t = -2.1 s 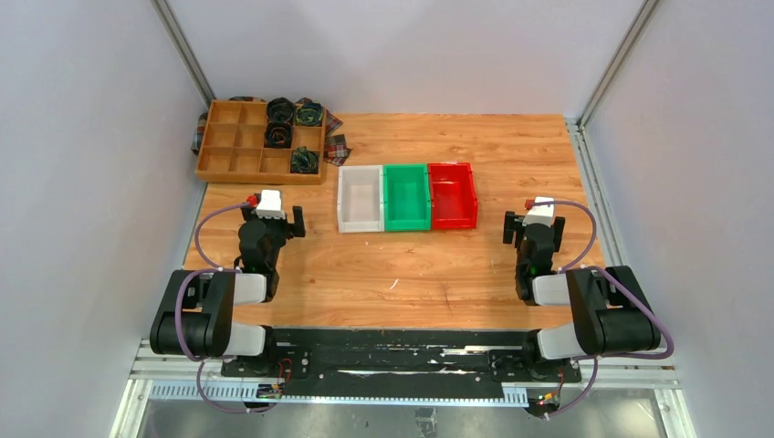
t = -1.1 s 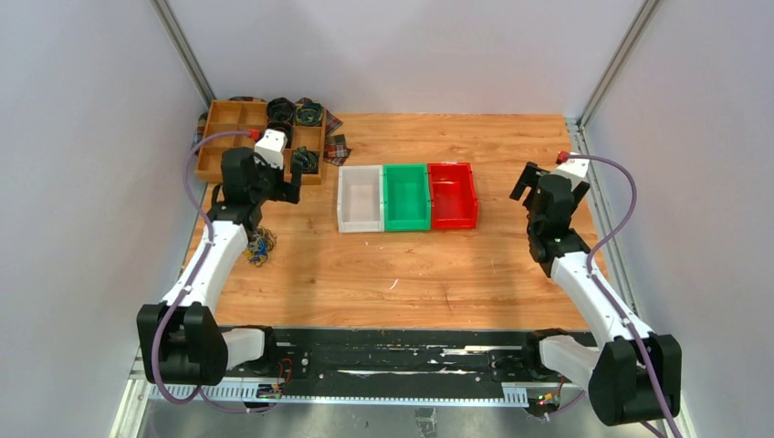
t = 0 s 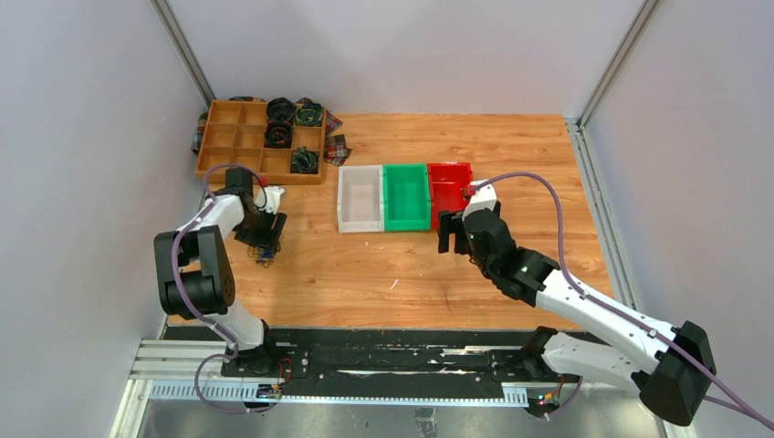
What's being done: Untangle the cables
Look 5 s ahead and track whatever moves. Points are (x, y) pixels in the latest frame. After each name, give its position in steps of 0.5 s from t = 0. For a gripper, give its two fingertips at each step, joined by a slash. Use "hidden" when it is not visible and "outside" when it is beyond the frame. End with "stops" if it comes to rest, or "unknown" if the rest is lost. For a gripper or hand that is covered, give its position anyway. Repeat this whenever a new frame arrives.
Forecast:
tangled multicoloured cable bundle: (264, 248) (322, 256) (361, 266) (383, 279) stops
long thin brown cable: (264, 248) (322, 256) (361, 266) (383, 279) stops
curly dark cable: (264, 248) (322, 256) (361, 266) (383, 279) stops
yellow cable: (264, 248) (322, 259) (361, 270) (384, 282) stops
robot's left gripper: (257, 246)/(276, 252) (317, 258)/(322, 262) (372, 262)/(382, 283) (368, 261)/(377, 284) (372, 281)/(374, 288) (375, 281)/(375, 281) (379, 269)/(379, 269) (383, 271)/(383, 271) (386, 271)/(386, 271) (385, 259)/(385, 259) (382, 258)/(382, 259)
robot's right gripper: (439, 227)/(471, 221) (439, 229)/(471, 223) (458, 233)/(491, 229) (450, 243)/(482, 237) (442, 246)/(468, 240) (437, 249)/(459, 242) (417, 253)/(444, 242) (393, 258)/(417, 245) (383, 258)/(406, 246) (394, 263)/(418, 253) (400, 254)/(425, 242)

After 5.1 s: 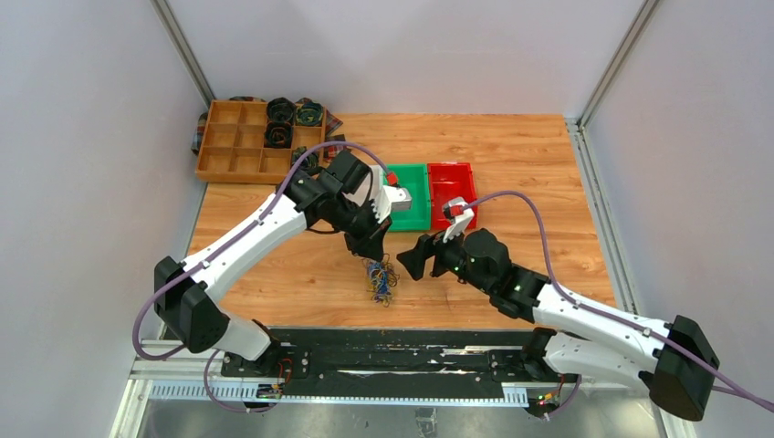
tangled multicoloured cable bundle: (382, 279) (386, 283) (376, 274) (378, 258) (380, 252) (355, 261) (349, 266) (368, 267) (370, 279) (384, 294) (388, 296)
long thin brown cable: (382, 279) (386, 283) (376, 274) (377, 256) (380, 241) (362, 227) (356, 224) (367, 236) (366, 235) (361, 242) (359, 271)
curly dark cable: (382, 279) (386, 283) (376, 274) (378, 258) (380, 252) (355, 261) (349, 266) (368, 267) (370, 279) (384, 294) (388, 296)
yellow cable: (383, 283) (386, 286) (376, 277) (381, 260) (381, 255) (355, 263) (348, 268) (368, 270) (371, 282) (386, 298) (391, 299)
robot's left gripper: (382, 259)/(383, 259) (382, 258)/(382, 258) (382, 258)/(382, 259) (385, 243)/(385, 243) (382, 215)/(382, 215) (358, 164)/(358, 164) (361, 200)/(361, 200) (364, 212)/(364, 212) (359, 202)/(359, 202) (331, 178)/(331, 179) (324, 232)/(324, 232)
robot's right gripper: (398, 255)/(422, 243) (381, 259)/(404, 245) (378, 248)/(400, 237) (372, 251)/(394, 242) (392, 271)/(412, 265) (404, 280)/(420, 276) (390, 263)/(414, 254) (365, 263)/(383, 252) (352, 258)/(361, 252) (373, 282)/(386, 274) (379, 276)/(397, 264)

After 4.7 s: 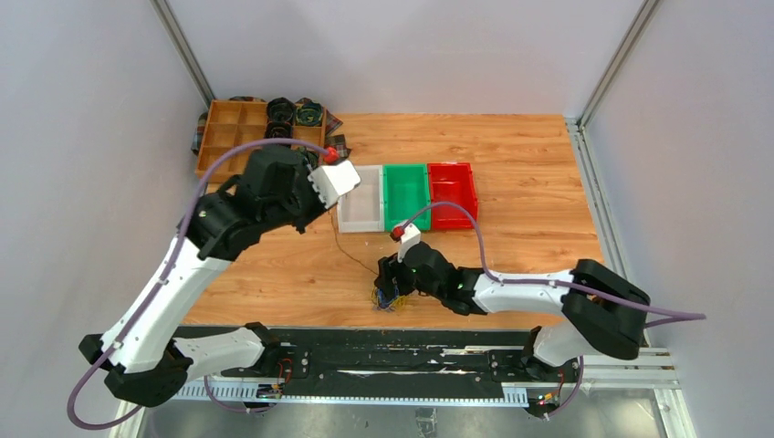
tangled multicoloured cable bundle: (388, 296) (387, 295) (388, 293) (389, 292) (389, 292) (385, 287) (364, 281) (332, 280) (317, 272) stops
long thin brown cable: (357, 260) (360, 282) (354, 277) (348, 272) (348, 270) (351, 269) (359, 274) (332, 278) (317, 272) stops
curly dark cable: (388, 296) (387, 295) (388, 293) (389, 292) (389, 292) (385, 287) (364, 281) (332, 280) (317, 272) (309, 270) (311, 275)
yellow cable: (392, 300) (389, 299) (391, 297) (393, 295) (393, 295) (388, 289) (369, 283) (338, 282) (320, 275) stops
robot's left gripper: (323, 201)/(323, 201) (324, 250)/(325, 250) (339, 250)/(349, 280) (375, 266)/(382, 285) (386, 277)/(390, 289) (379, 278)/(379, 278) (358, 275)/(358, 275) (316, 267)/(316, 267) (294, 271)/(294, 271) (271, 261)/(271, 261) (302, 256)/(302, 256)
robot's right gripper: (375, 282)/(394, 270) (391, 285)/(406, 276) (402, 289)/(402, 288) (405, 282)/(406, 282) (410, 285)/(410, 284) (420, 278)/(421, 278) (443, 270)/(443, 270) (507, 241)/(508, 242) (566, 238)/(566, 239) (574, 232)/(574, 233) (433, 247)/(445, 243)

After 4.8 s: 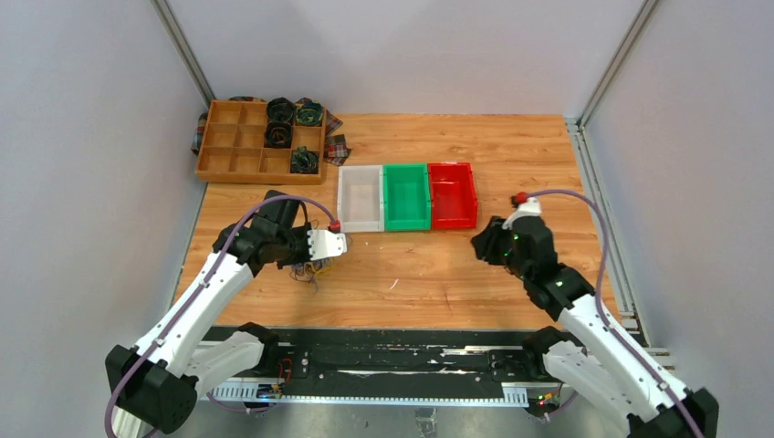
tangled multicoloured cable bundle: (310, 266) (326, 272) (329, 288) (331, 288) (354, 271) (377, 253) (400, 235) (431, 240) (437, 246) (404, 255) (375, 262)
long thin brown cable: (310, 266) (326, 272) (329, 288) (331, 286) (351, 271) (372, 256) (393, 242) (424, 246) (431, 251) (400, 258) (373, 263)
curly dark cable: (307, 271) (321, 285) (321, 306) (322, 297) (338, 285) (354, 273) (370, 261) (401, 268) (419, 268) (394, 279) (367, 288)
yellow cable: (313, 270) (328, 278) (329, 289) (329, 294) (351, 275) (374, 256) (397, 237) (431, 245) (440, 252) (408, 264) (380, 272)
robot's left gripper: (300, 250)/(300, 250) (306, 251)/(306, 251) (313, 263)/(313, 264) (319, 256)/(319, 256) (326, 247)/(326, 247) (331, 238)/(331, 238) (323, 222)/(323, 222) (311, 226)/(311, 226) (295, 247)/(296, 250) (338, 214)/(345, 251) (355, 221)/(360, 249)
robot's right gripper: (472, 239)/(482, 240) (366, 257)/(375, 247) (329, 269)/(337, 253) (331, 274)/(347, 247) (317, 259)/(333, 238) (360, 222)/(364, 220) (422, 225)/(424, 225) (467, 229)/(468, 229) (475, 225)/(478, 224) (410, 234)/(412, 233) (386, 240)/(388, 239)

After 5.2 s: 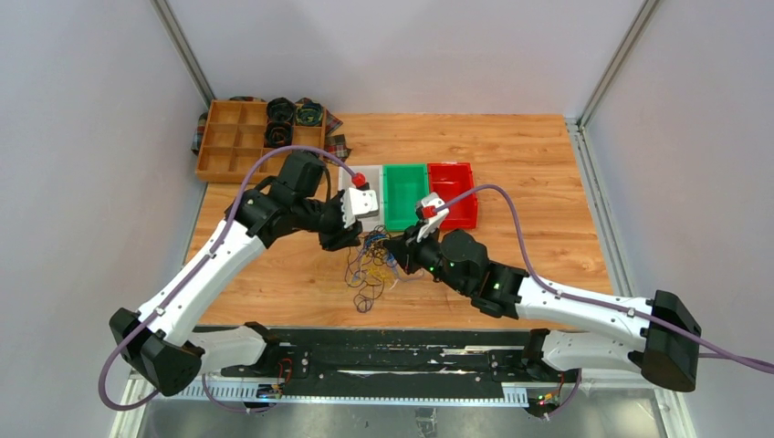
tangled multicoloured cable bundle: (373, 263) (366, 258) (365, 275) (358, 266) (383, 225) (385, 225) (382, 237) (380, 248) (365, 237) (368, 233) (374, 238)
long thin brown cable: (370, 263) (362, 255) (358, 259) (353, 250) (367, 204) (366, 198) (362, 206) (358, 212) (351, 208) (356, 198) (361, 208)
curly dark cable: (364, 288) (351, 283) (346, 306) (352, 303) (376, 283) (381, 276) (382, 269) (380, 261) (349, 254) stops
yellow cable: (377, 272) (368, 264) (361, 289) (357, 277) (391, 262) (396, 264) (392, 265) (390, 264) (368, 258) (374, 256) (375, 254)
robot's left gripper: (359, 229)/(361, 244) (361, 234)/(361, 234) (362, 228)/(362, 229) (363, 221)/(363, 221) (335, 143)/(335, 143) (296, 79)/(297, 79) (306, 98)/(306, 98) (331, 146)/(331, 147) (334, 162)/(334, 162) (340, 174)/(341, 174) (338, 171)/(338, 171)
robot's right gripper: (384, 241)/(386, 240) (379, 237)/(398, 228) (361, 246)/(381, 234) (349, 234)/(368, 224) (393, 264)/(409, 257) (430, 267)/(430, 267) (418, 250)/(441, 245) (354, 229)/(378, 211) (347, 221)/(358, 213) (352, 206)/(364, 201) (376, 226)/(376, 226)

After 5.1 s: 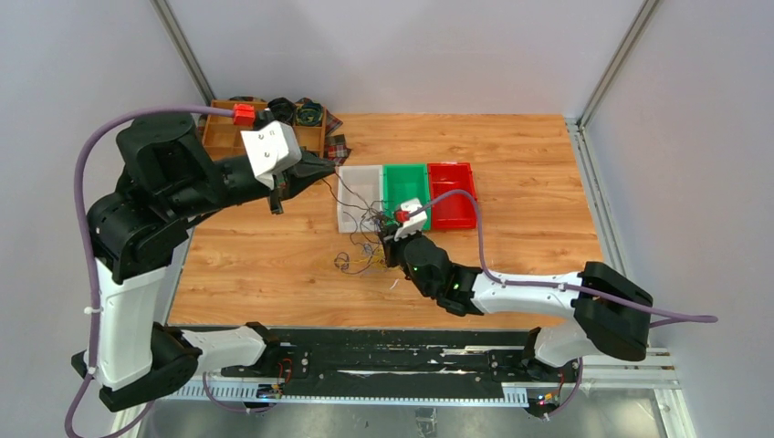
tangled multicoloured cable bundle: (375, 238) (390, 258) (401, 264) (403, 269) (405, 275) (406, 281) (422, 299) (417, 294) stops
long thin brown cable: (362, 209) (365, 194) (330, 144) (313, 155) (296, 168) (285, 178) (366, 181) (348, 182) (366, 188) (365, 188) (363, 194)
yellow cable: (375, 254) (382, 261) (392, 267) (397, 273) (403, 279) (408, 286) (392, 332) stops
robot's left gripper: (336, 167)/(336, 168) (295, 104)/(295, 104) (223, 19)/(223, 19) (173, 7)/(174, 7) (262, 62)/(263, 63) (291, 84)/(291, 84) (319, 87)/(319, 87) (347, 104)/(347, 105) (358, 107)/(358, 107) (363, 119)/(364, 119) (370, 149)/(370, 149)
robot's right gripper: (379, 231)/(380, 231) (411, 262)/(411, 262) (433, 281)/(433, 281) (433, 280)/(447, 277) (386, 250)/(408, 240) (379, 268)/(394, 260) (400, 288)/(415, 280) (413, 288)/(427, 282) (416, 287)/(430, 281) stops

